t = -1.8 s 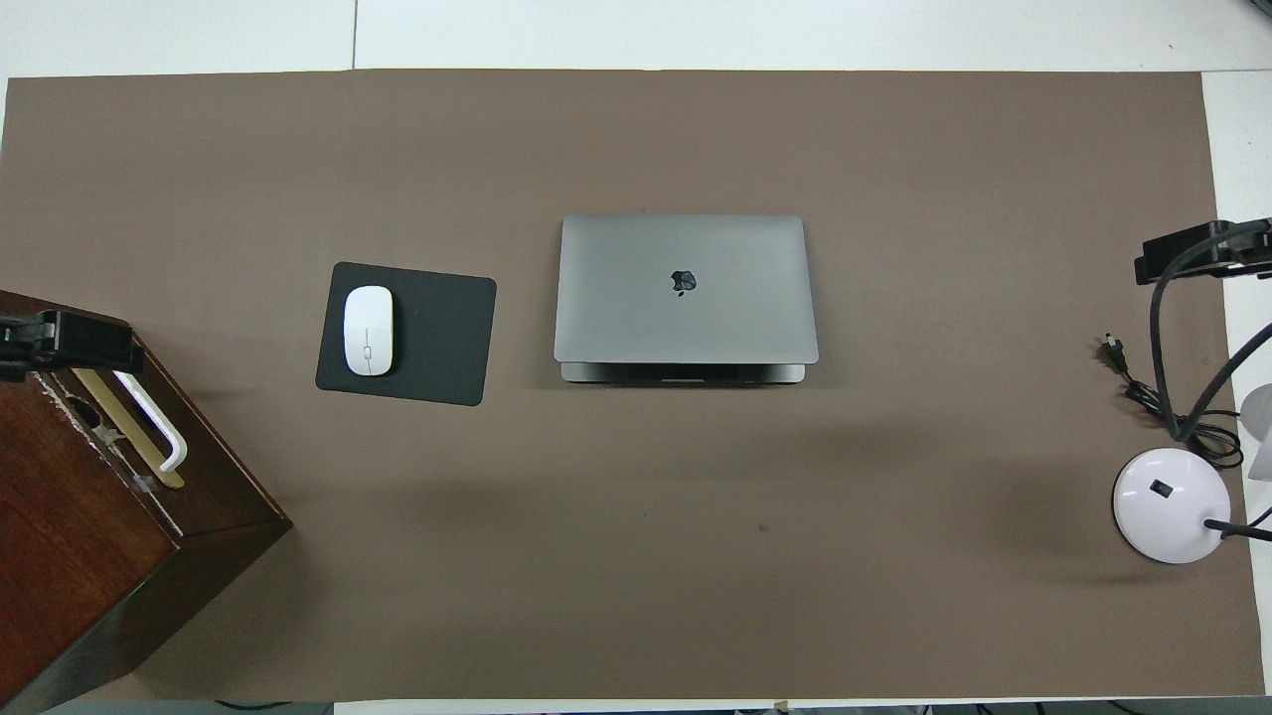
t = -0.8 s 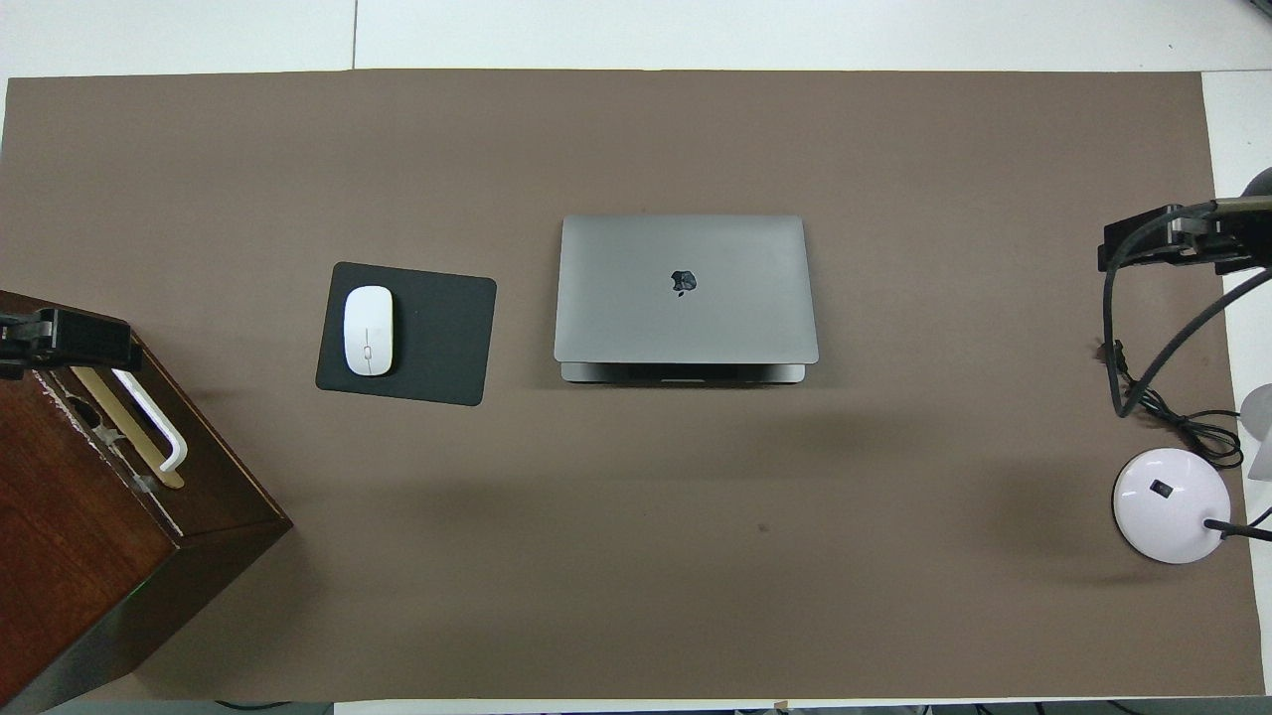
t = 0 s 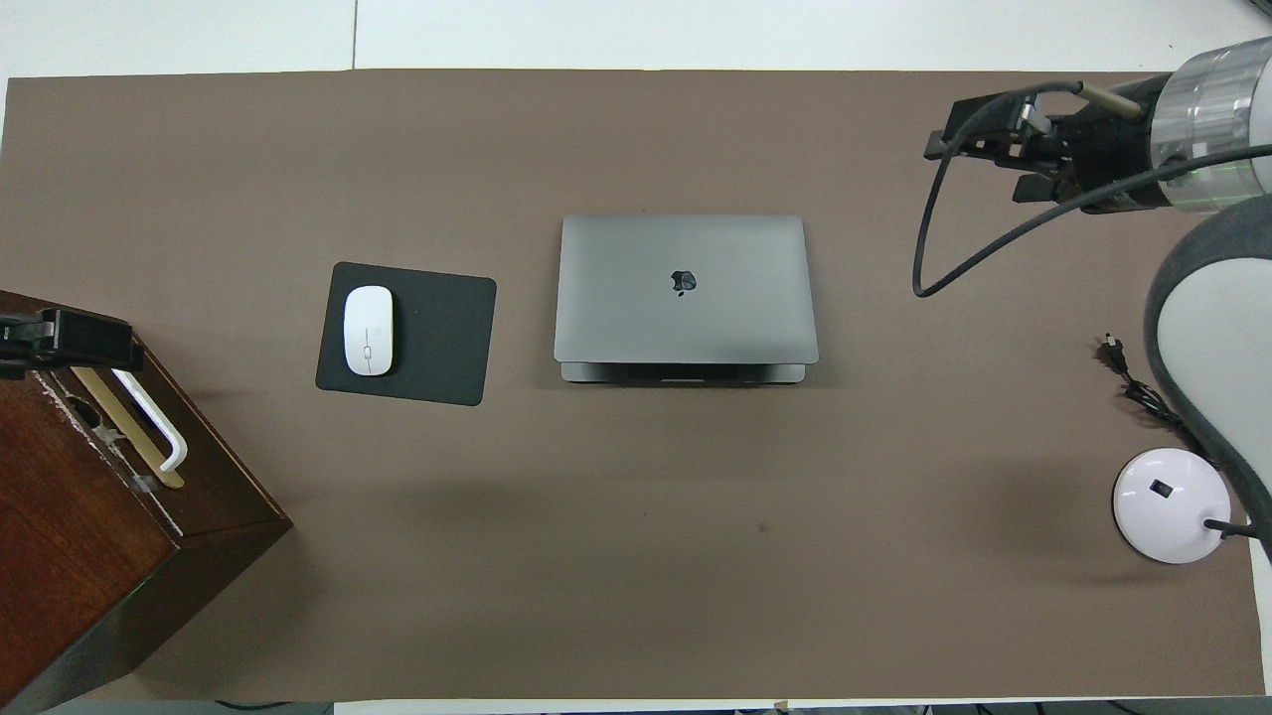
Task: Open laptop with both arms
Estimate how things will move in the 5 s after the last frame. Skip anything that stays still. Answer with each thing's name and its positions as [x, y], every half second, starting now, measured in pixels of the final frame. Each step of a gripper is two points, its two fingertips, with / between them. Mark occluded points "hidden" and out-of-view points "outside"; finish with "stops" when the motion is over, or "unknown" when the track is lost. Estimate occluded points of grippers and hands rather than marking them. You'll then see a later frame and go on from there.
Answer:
robot's left gripper: [130, 356]/[18, 365] [117, 361]/[57, 367] [109, 343]/[108, 343] [211, 331]/[210, 331] [309, 383]/[308, 382] [369, 399]/[369, 398] [443, 394]/[443, 393] [494, 386]/[493, 386] [515, 386]/[515, 385] [533, 391]/[533, 391] [558, 383]/[557, 383]
robot's right gripper: [1015, 186]/[934, 145] [967, 153]/[901, 88] [803, 118]/[754, 27] [726, 93]/[698, 5] [659, 163]/[628, 89] [647, 199]/[625, 127] [658, 225]/[639, 161] [651, 252]/[634, 189] [662, 299]/[648, 238] [679, 352]/[670, 291] [688, 373]/[678, 313]

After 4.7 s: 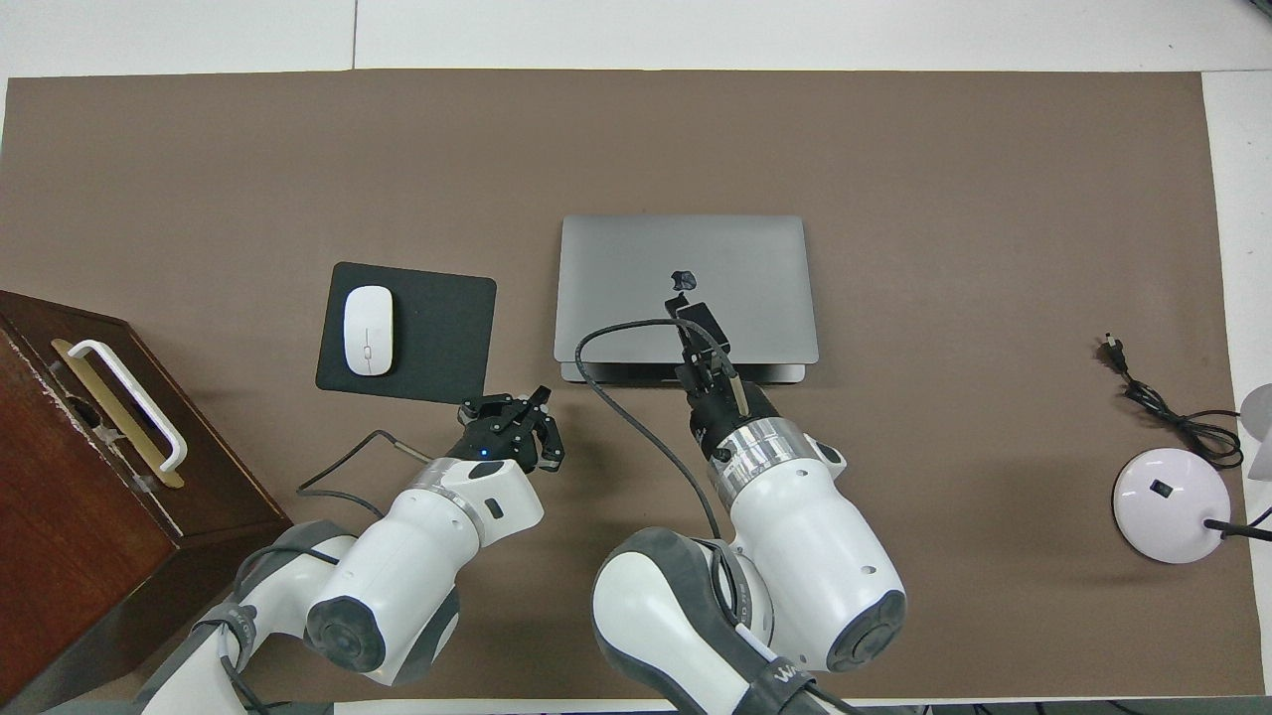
robot's left gripper: [545, 389]/[544, 389] [561, 384]/[561, 384] [582, 391]/[582, 390] [591, 380]/[591, 379] [595, 375]/[594, 374] stops
robot's right gripper: [683, 363]/[674, 302] [688, 374]/[678, 314] [689, 376]/[679, 316] [688, 378]/[678, 319] [684, 377]/[672, 318] [677, 371]/[666, 313] [677, 359]/[664, 301] [677, 345]/[664, 287] [662, 325]/[651, 265] [656, 301]/[647, 239] [655, 284]/[646, 220]

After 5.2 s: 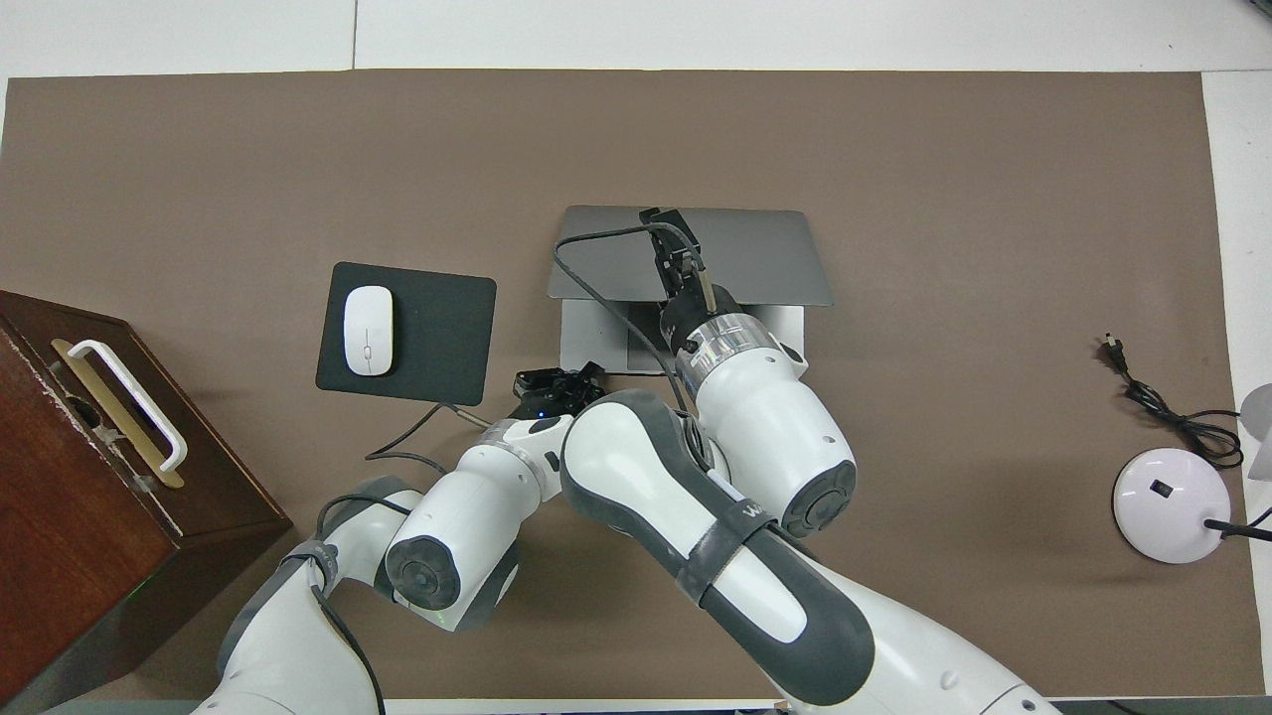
silver laptop: [688, 290] [688, 290] [688, 290] [688, 287] [688, 275] [690, 263] stops
robot's right gripper: [655, 278]/[647, 214] [657, 254]/[650, 187] [662, 231]/[655, 162] [667, 207]/[659, 135] [670, 188]/[661, 116] [679, 172]/[670, 97] [692, 148]/[679, 75] [694, 147]/[679, 71] [687, 167]/[668, 88] [721, 177]/[693, 91] [818, 181]/[768, 98]

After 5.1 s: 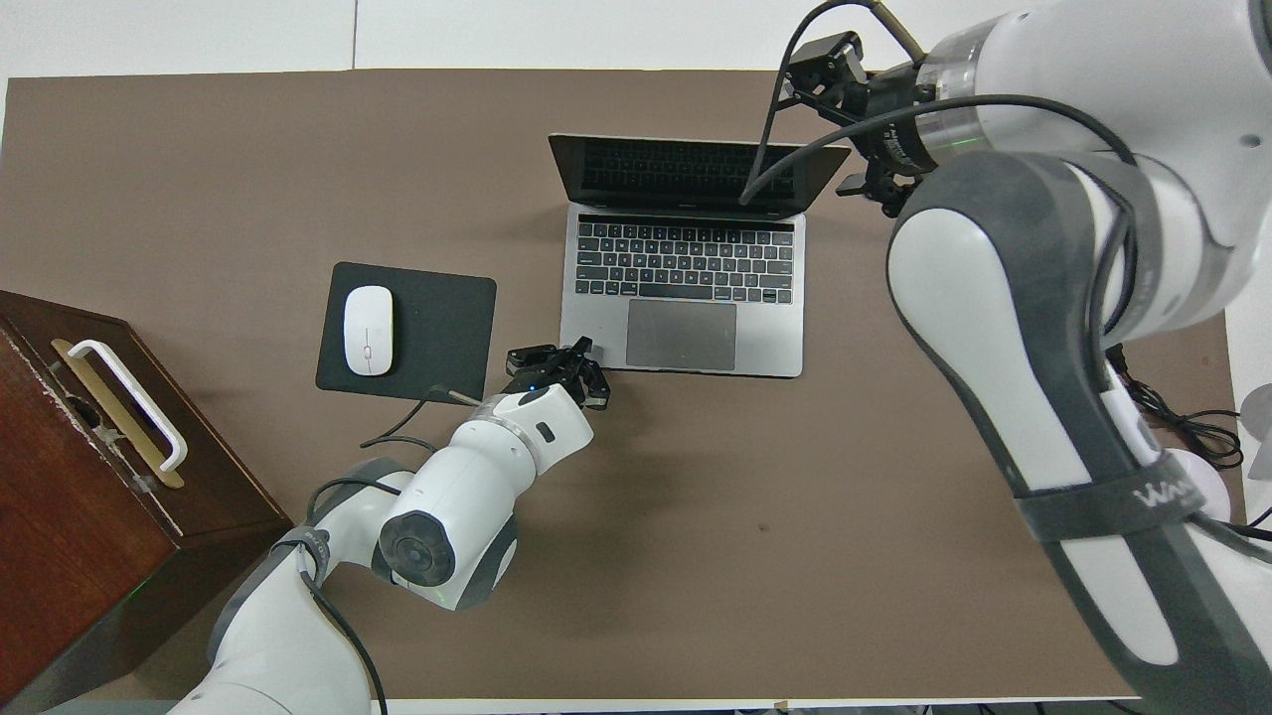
robot's left gripper: [587, 341]/[586, 341] [562, 333]/[561, 332] [467, 325]/[466, 325] [243, 318]/[243, 318] [102, 358]/[71, 356] [80, 370]/outside [111, 368]/[4, 364] [107, 312]/outside [112, 337]/[3, 339] stops
robot's right gripper: [836, 180]/[782, 101] [984, 165]/[895, 125] [1139, 166]/[1030, 170] [1263, 190]/[1148, 208] [1244, 241]/[1135, 252] [1244, 263]/[1136, 265] stops

